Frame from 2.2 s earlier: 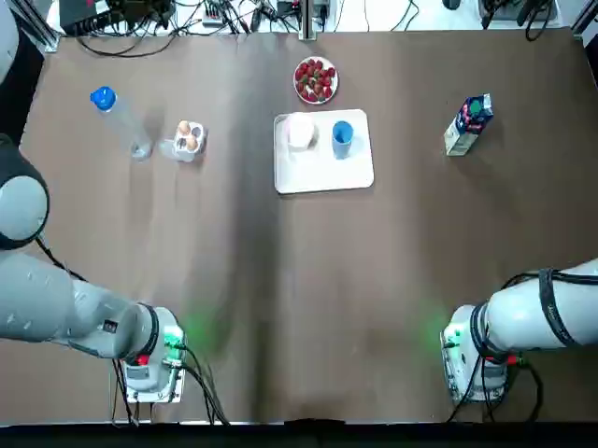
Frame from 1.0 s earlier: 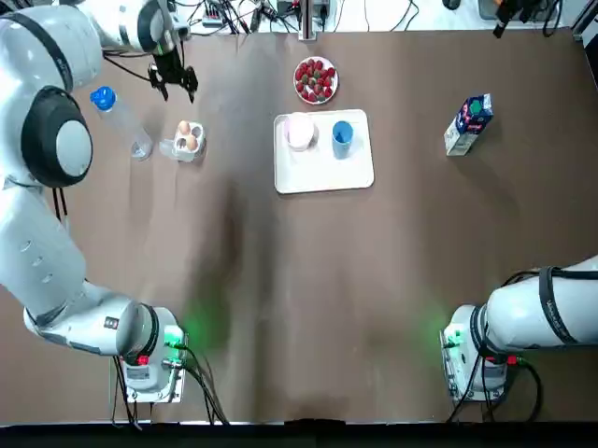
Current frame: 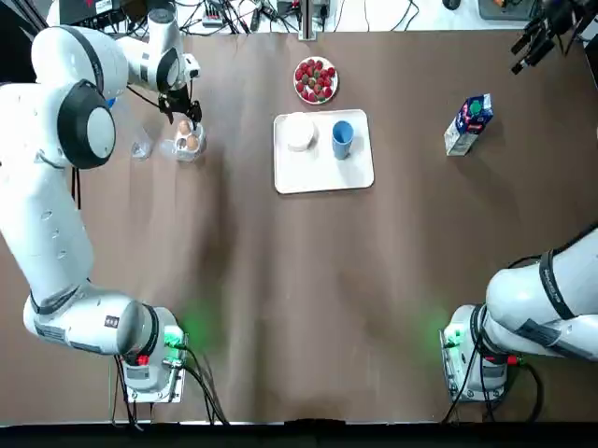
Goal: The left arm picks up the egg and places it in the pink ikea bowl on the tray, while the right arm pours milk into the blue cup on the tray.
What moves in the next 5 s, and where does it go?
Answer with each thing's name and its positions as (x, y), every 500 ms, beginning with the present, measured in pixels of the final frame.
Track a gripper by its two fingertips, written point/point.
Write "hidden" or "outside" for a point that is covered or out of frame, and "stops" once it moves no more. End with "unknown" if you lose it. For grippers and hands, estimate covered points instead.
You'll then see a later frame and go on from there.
brown egg: (184, 128) (184, 128) (184, 128) (184, 127) (182, 121) (195, 110) (241, 111) (282, 120) (297, 132) (297, 138) (297, 141)
left gripper: (172, 123)/(195, 128) (175, 126)/(194, 130) (178, 127)/(191, 130) (178, 127)/(190, 129) (176, 121)/(189, 123) (189, 111)/(202, 113) (234, 113)/(247, 112) (275, 123)/(289, 118) (290, 134)/(305, 128) (286, 132)/(307, 122) (254, 108)/(280, 101)
right gripper: (514, 73)/(512, 52) (511, 93)/(506, 70) (503, 109)/(498, 84) (494, 124)/(489, 96) (490, 133)/(484, 103) (488, 139)/(482, 108) (485, 143)/(479, 113) (482, 147)/(476, 117) stops

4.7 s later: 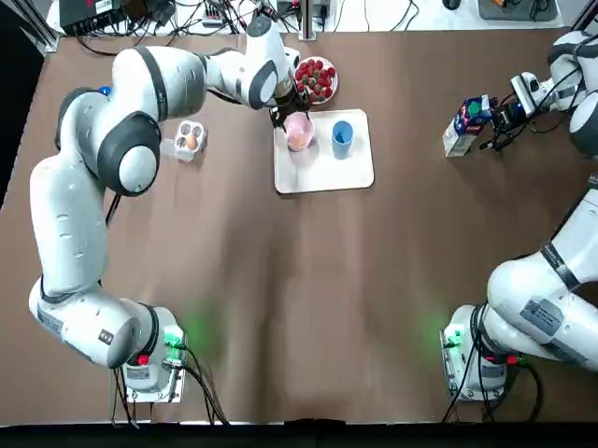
blue and white milk carton: (466, 126) (466, 126) (466, 126) (467, 127) (464, 122) (461, 115) (457, 92) (443, 78) (419, 81) (401, 94) (388, 108)
left gripper: (284, 131)/(308, 119) (228, 89)/(255, 85) (172, 58)/(203, 64) (145, 40)/(180, 46) (126, 33)/(161, 39) (107, 29)/(143, 34) (101, 29)/(138, 35) stops
right gripper: (479, 147)/(475, 118) (478, 146)/(473, 117) (475, 148)/(470, 119) (471, 151)/(467, 123) (467, 144)/(463, 120) (464, 134)/(458, 114) (463, 109)/(456, 90) (450, 93)/(443, 75) (427, 93)/(423, 77) (409, 104)/(408, 87) (394, 115)/(396, 99)

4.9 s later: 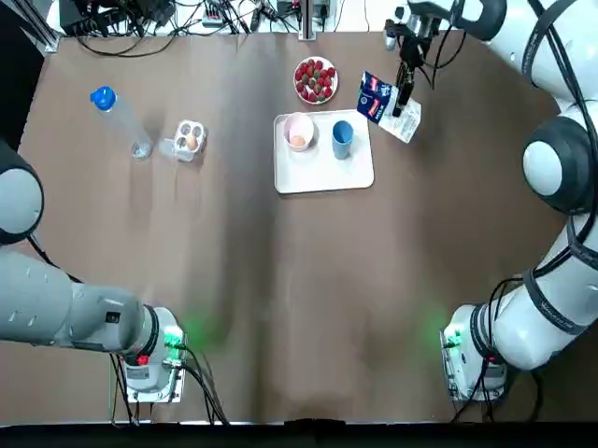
blue and white milk carton: (389, 107) (384, 111) (382, 116) (392, 106) (403, 96) (436, 79) (462, 79) (474, 96) (477, 112) (477, 123) (475, 129)
right gripper: (395, 115)/(396, 98) (390, 119)/(391, 102) (388, 123)/(390, 106) (399, 113)/(399, 96) (409, 103)/(409, 86) (443, 88)/(438, 71) (469, 92)/(462, 75) (476, 110)/(470, 92) (477, 126)/(471, 108) (475, 137)/(471, 120) (472, 143)/(468, 125)

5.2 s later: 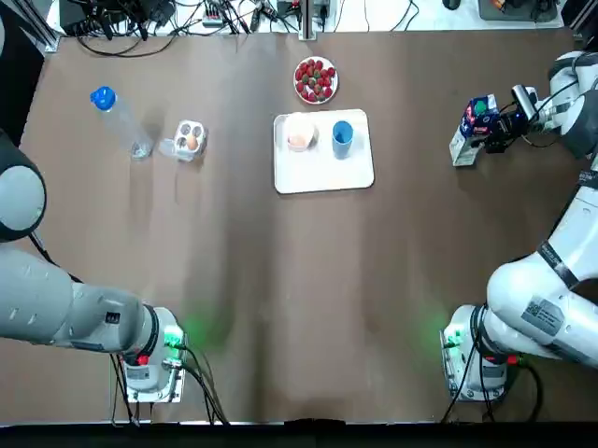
right gripper: (471, 145)/(467, 127) (469, 149)/(465, 131) (471, 152)/(465, 129) (474, 155)/(466, 125) (477, 154)/(470, 123) (484, 151)/(479, 121) (494, 142)/(486, 115) (503, 132)/(493, 108) (508, 114)/(497, 96) (507, 90)/(497, 78) (498, 70)/(494, 60)

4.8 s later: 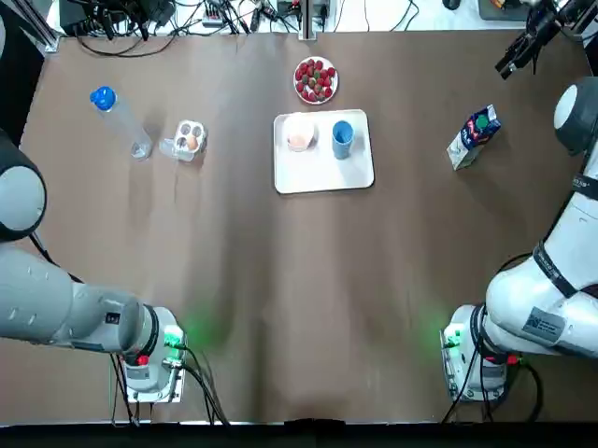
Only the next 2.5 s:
right gripper: (504, 77)/(496, 67) (489, 59)/(490, 50) (486, 40)/(474, 37) (482, 27)/(462, 26) (476, 22)/(460, 16) (469, 18)/(458, 7)

